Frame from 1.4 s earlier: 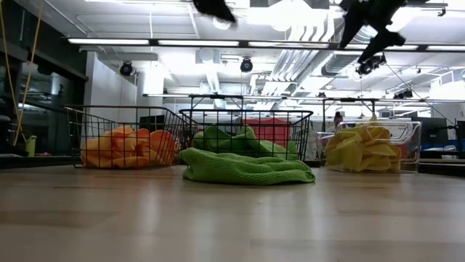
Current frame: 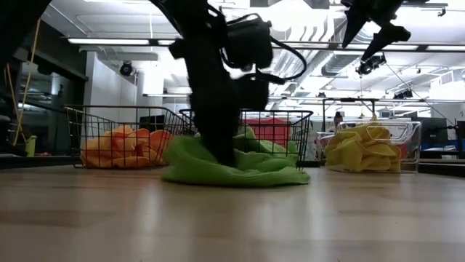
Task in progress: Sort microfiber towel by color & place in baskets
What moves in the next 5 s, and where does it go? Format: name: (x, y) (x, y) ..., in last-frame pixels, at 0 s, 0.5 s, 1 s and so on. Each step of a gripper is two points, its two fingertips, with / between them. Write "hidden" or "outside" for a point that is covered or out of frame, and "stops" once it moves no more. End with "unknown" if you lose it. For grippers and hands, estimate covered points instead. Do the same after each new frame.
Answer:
green microfiber towel: (234, 164) (240, 147) (245, 129) (248, 121) (246, 133) stops
robot's left gripper: (227, 174)/(227, 174) outside (256, 88)/(256, 88) (250, 93)/(255, 91) (241, 50)/(247, 36) outside (132, 37)/(132, 36) (125, 44)/(125, 43) stops
robot's right gripper: (344, 49)/(362, 61) (333, 42)/(350, 55) (330, 40)/(348, 54) (330, 40)/(349, 54) (334, 43)/(351, 56) (332, 38)/(342, 56) (351, 20)/(351, 23) (377, 10)/(377, 10) (360, 31)/(360, 31) (387, 19)/(387, 19) (386, 32)/(386, 32)

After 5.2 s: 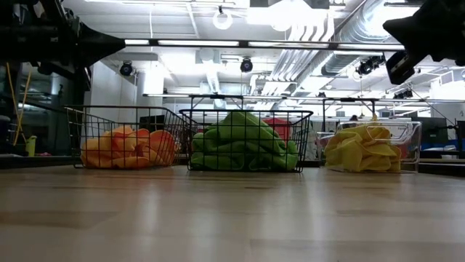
robot's left gripper: (125, 44)/(125, 44) (125, 46)/(125, 46) (125, 47)/(125, 46) (125, 46)/(125, 46) (119, 38)/(118, 38) (102, 49)/(102, 49) (101, 52)/(101, 52) stops
robot's right gripper: (385, 28)/(385, 28) (373, 59)/(373, 59) stops

